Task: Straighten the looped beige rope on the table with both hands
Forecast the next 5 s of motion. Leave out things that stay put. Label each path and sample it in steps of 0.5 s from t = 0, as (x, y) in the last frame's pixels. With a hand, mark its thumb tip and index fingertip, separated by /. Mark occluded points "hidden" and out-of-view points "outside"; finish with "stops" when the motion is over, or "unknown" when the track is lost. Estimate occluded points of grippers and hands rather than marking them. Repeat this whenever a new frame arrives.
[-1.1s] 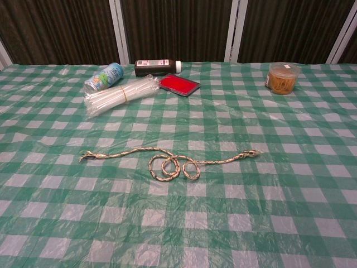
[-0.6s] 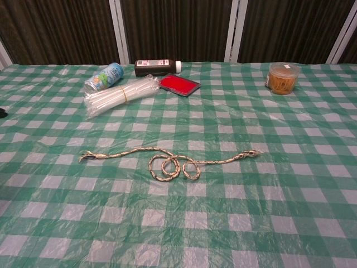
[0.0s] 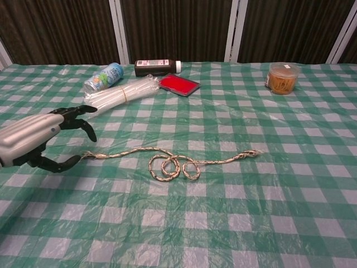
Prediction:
beige braided rope: (171, 161) (171, 161) (171, 161) (169, 161) (165, 162) (161, 163) (160, 163) (160, 163) (162, 159) (168, 151) (185, 142)
left robot hand: (80, 157)/(95, 141) (94, 157)/(101, 148) (92, 160)/(97, 155) (88, 157)/(90, 154) (78, 157)/(79, 154) (70, 159)/(72, 156) (68, 158)/(70, 155) (69, 158)/(70, 156) (56, 154)/(57, 151) (26, 142)/(28, 140) (12, 143)/(14, 139)
right robot hand: outside outside outside outside (329, 165)/(302, 137) (289, 161)/(271, 140) (246, 155)/(239, 146) (243, 153)/(240, 150) (265, 144)/(263, 141) (317, 118)/(315, 114) (356, 114)/(356, 111)

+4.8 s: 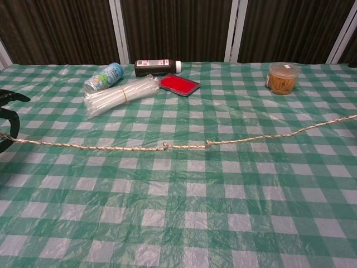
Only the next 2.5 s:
beige braided rope: (183, 143) (189, 139) (195, 156) stops
left robot hand: (12, 141)/(13, 138) (13, 145)/(15, 142) (26, 155)/(27, 152) (25, 161)/(47, 121) outside outside

